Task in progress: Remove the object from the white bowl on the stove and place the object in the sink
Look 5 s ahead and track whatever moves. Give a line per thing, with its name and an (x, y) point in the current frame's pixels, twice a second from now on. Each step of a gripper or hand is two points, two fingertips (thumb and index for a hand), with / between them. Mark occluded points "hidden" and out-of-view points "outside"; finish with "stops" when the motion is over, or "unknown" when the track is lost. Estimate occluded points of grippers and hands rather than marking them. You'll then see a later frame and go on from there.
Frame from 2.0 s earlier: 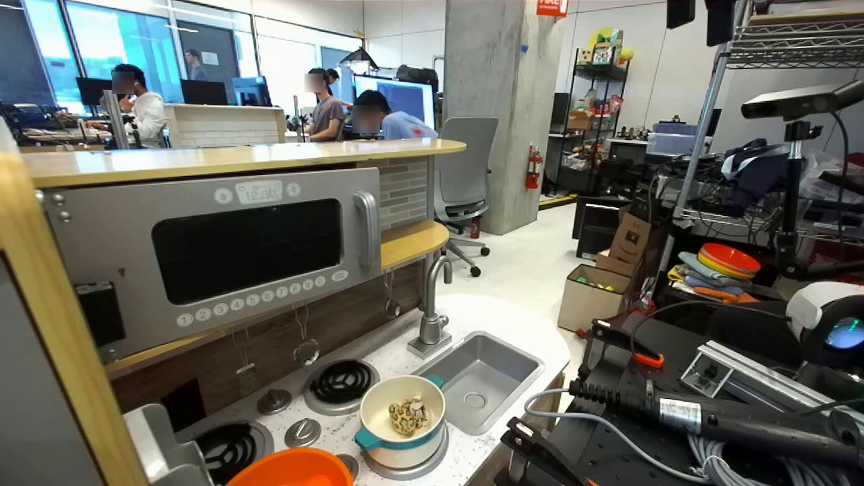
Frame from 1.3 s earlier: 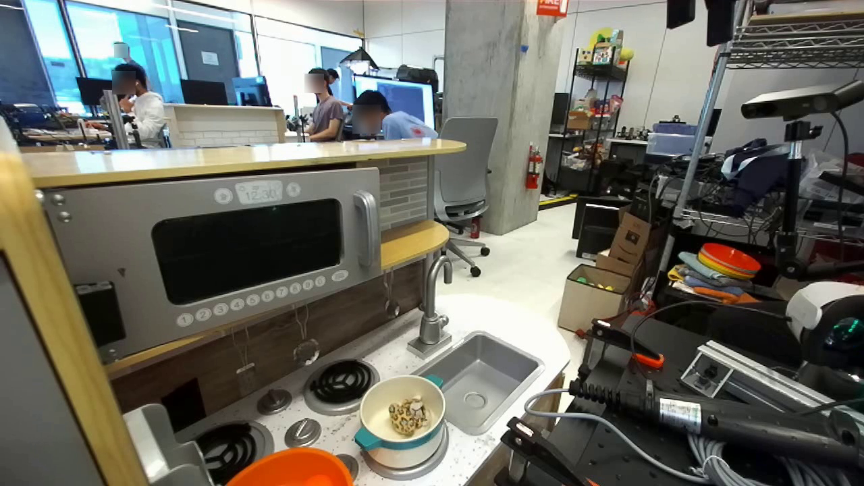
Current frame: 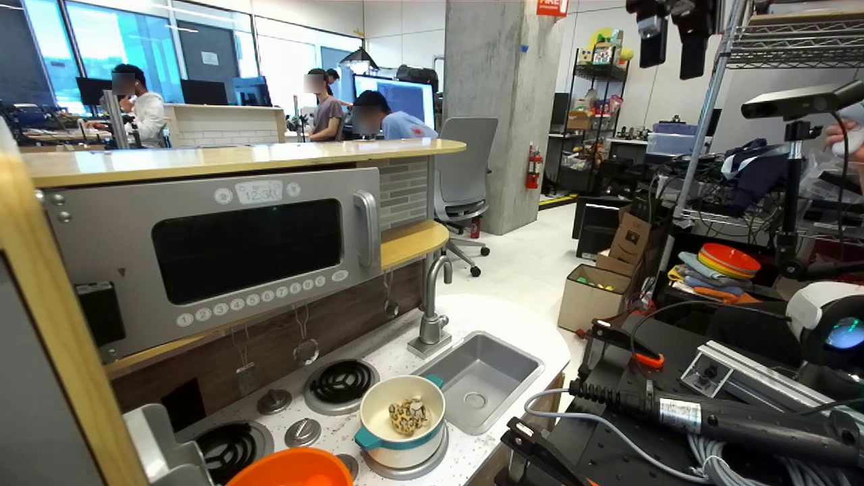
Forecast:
white VR controller: (857, 132) (823, 161) (779, 185) (731, 214) (703, 230) (674, 249) (665, 262) (664, 271) (663, 279) stops
human hand: (849, 120)/(829, 131) (821, 145)/(798, 162) (769, 167)/(747, 188) (723, 198)/(704, 214) (695, 215)/(676, 233) (666, 235)/(649, 252) (658, 247)/(642, 264) (657, 256)/(641, 274) (655, 265)/(637, 283) stops
gripper: (692, 78)/(655, 68) (647, 160)/(613, 164) (598, 221)/(566, 236) (542, 264)/(511, 287) (493, 307)/(461, 337) (455, 330)/(428, 366) (438, 358)/(412, 396) (434, 373)/(409, 412) (413, 384)/(391, 431) (402, 396)/(382, 448) (405, 383)/(386, 431)

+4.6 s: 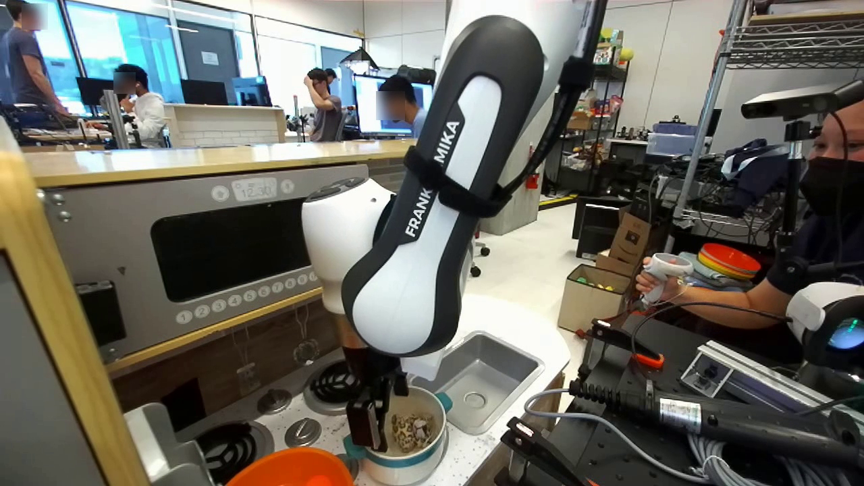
leopard-print plush toy: (410, 431) (409, 427) (408, 424) (404, 417) (397, 393) (435, 360) (498, 343) (520, 332) (514, 334) (508, 348) (503, 364)
white VR controller: (664, 274) (666, 279) (668, 285) (687, 262) (736, 224) (765, 222) (755, 234) (728, 245) (715, 257) (706, 271) (699, 279)
human hand: (656, 261)/(639, 277) (659, 267)/(641, 283) (661, 273)/(644, 289) (680, 248)/(660, 266) (726, 208)/(702, 225) (755, 205)/(732, 225) (749, 219)/(729, 236) (723, 230)/(704, 248) (710, 244)/(692, 260) (701, 258)/(683, 274) (693, 266)/(676, 282)
gripper: (401, 394)/(382, 445) (407, 384)/(389, 432) (415, 406)/(404, 443) (410, 420)/(407, 430) (401, 391)/(399, 398) (434, 358)/(432, 364) (498, 342)/(496, 347) (524, 332)/(522, 336) (515, 333)/(512, 337) (512, 348)/(510, 352) (507, 367)/(505, 372)

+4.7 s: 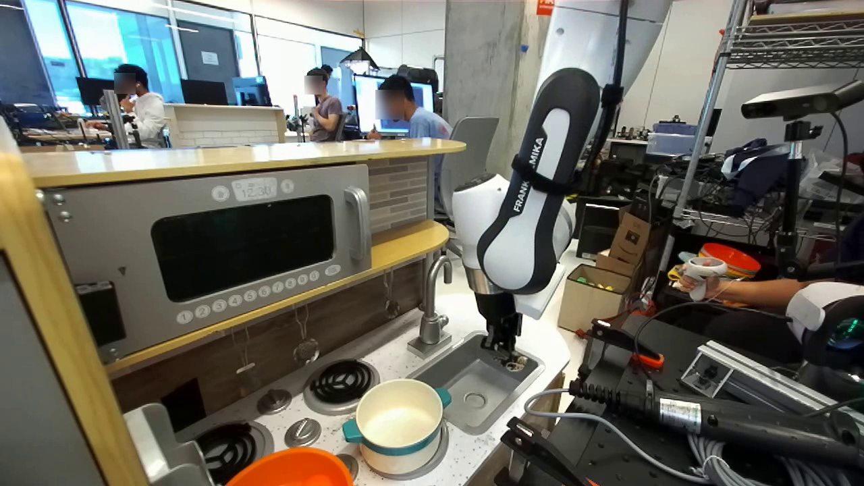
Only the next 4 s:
leopard-print plush toy: (506, 358) (499, 370) (492, 383) (485, 396) stops
white VR controller: (702, 277) (696, 280) (703, 273) (733, 252) (758, 231) (768, 210) (777, 205) (785, 208) (793, 210)
human hand: (697, 263)/(679, 279) (690, 267)/(674, 284) (697, 261)/(680, 277) (726, 240)/(707, 256) (750, 216)/(729, 235) (756, 193)/(735, 214) (763, 188)/(741, 210) (770, 192)/(749, 215) (778, 195)/(756, 219)
gripper: (511, 359)/(509, 363) (505, 371)/(502, 376) (500, 366)/(491, 389) (493, 351)/(480, 384) (507, 339)/(494, 373) (506, 315)/(492, 348) (504, 302)/(483, 336) (510, 311)/(478, 342) (513, 305)/(479, 335)

